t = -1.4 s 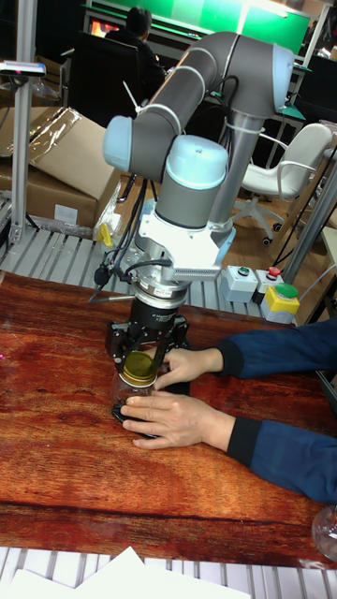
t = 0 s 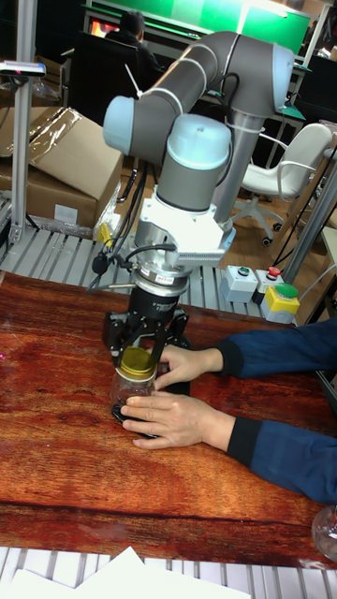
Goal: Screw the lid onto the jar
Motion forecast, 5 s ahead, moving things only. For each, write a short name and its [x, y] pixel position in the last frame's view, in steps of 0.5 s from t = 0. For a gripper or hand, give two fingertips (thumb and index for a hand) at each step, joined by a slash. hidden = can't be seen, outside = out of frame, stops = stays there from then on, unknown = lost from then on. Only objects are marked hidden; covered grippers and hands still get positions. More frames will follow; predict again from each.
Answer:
black robot gripper: [117, 366]/[154, 364] [119, 367]/[154, 362] [121, 369]/[153, 360] [123, 370]/[153, 358] [125, 370]/[151, 354] [126, 372]/[152, 354] [128, 375]/[153, 355] [128, 375]/[155, 352] [128, 374]/[156, 349] [133, 375]/[154, 348] [139, 378]/[148, 348]

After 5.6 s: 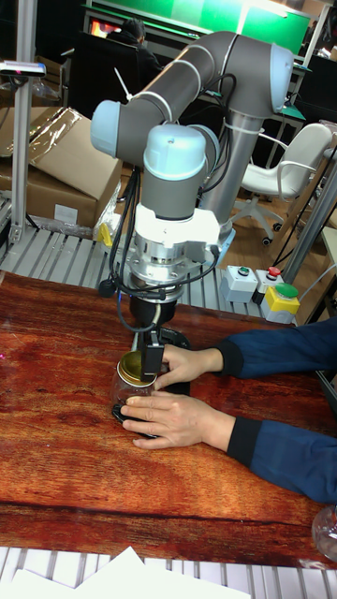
black robot gripper: [147, 380]/[142, 347] [146, 382]/[138, 350] [145, 383]/[135, 353] [144, 384]/[134, 354] [143, 384]/[135, 355] [142, 384]/[136, 355] [140, 384]/[138, 355] [137, 385]/[140, 356] [134, 385]/[141, 356] [131, 385]/[142, 356] [128, 385]/[142, 356]

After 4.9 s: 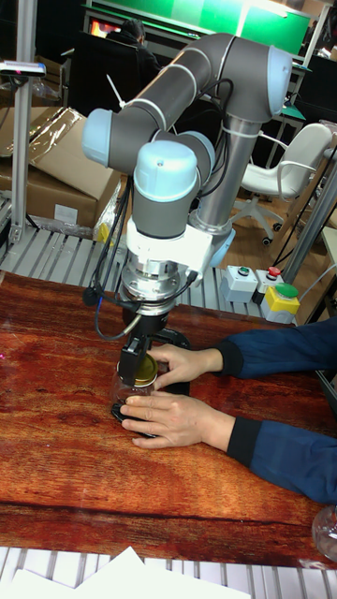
black robot gripper: [128, 385]/[142, 356] [127, 385]/[142, 356] [123, 383]/[140, 354] [121, 380]/[138, 352] [119, 378]/[136, 350] [117, 376]/[135, 347] [115, 371]/[134, 343] [114, 365]/[133, 338] [112, 361]/[131, 333] [109, 354]/[128, 327] [108, 359]/[128, 331]

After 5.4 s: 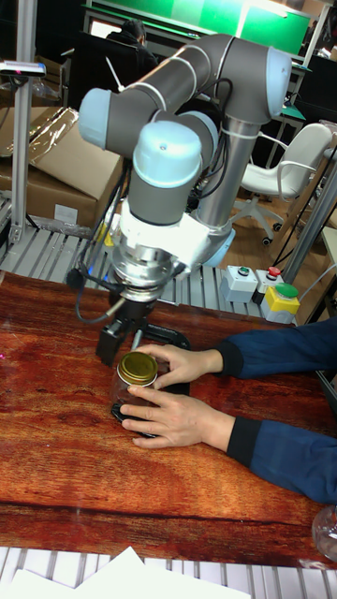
black robot gripper: [107, 365]/[127, 337] [115, 373]/[137, 343] [122, 381]/[146, 349] [124, 383]/[147, 351] [124, 383]/[147, 351] [124, 383]/[147, 351] [122, 382]/[144, 351] [121, 381]/[142, 350] [118, 378]/[138, 348] [114, 374]/[133, 345] [113, 372]/[131, 343]
human hand on the left: [152, 394]/[128, 389] [152, 394]/[127, 390] [152, 394]/[127, 391] [152, 394]/[127, 393] [152, 393]/[126, 395] stops
human hand on the right: [155, 387]/[134, 352] [155, 387]/[136, 353] [155, 387]/[138, 354] stops

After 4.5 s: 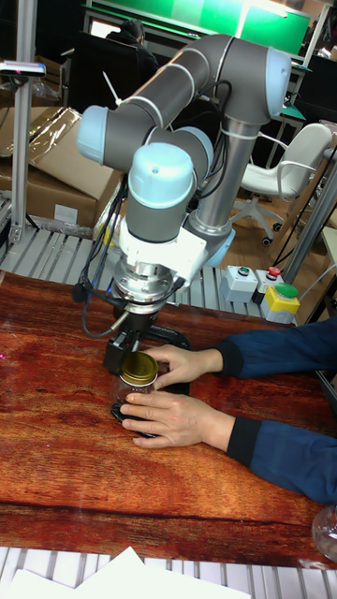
black robot gripper: [114, 374]/[133, 345] [113, 372]/[131, 343] [111, 369]/[129, 340] [111, 368]/[129, 340] [116, 374]/[135, 345] [122, 381]/[142, 351] [125, 384]/[146, 353] [126, 384]/[147, 353] [124, 383]/[146, 352] [123, 381]/[144, 351] [120, 379]/[141, 349]

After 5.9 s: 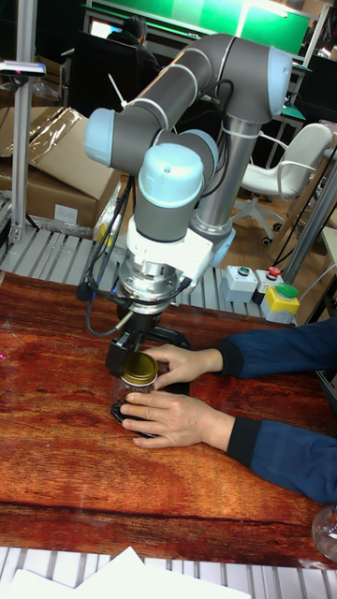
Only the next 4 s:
black robot gripper: [116, 376]/[135, 346] [112, 371]/[131, 342] [114, 373]/[132, 344] [119, 377]/[135, 347] [127, 382]/[141, 353] [131, 386]/[144, 356] stops

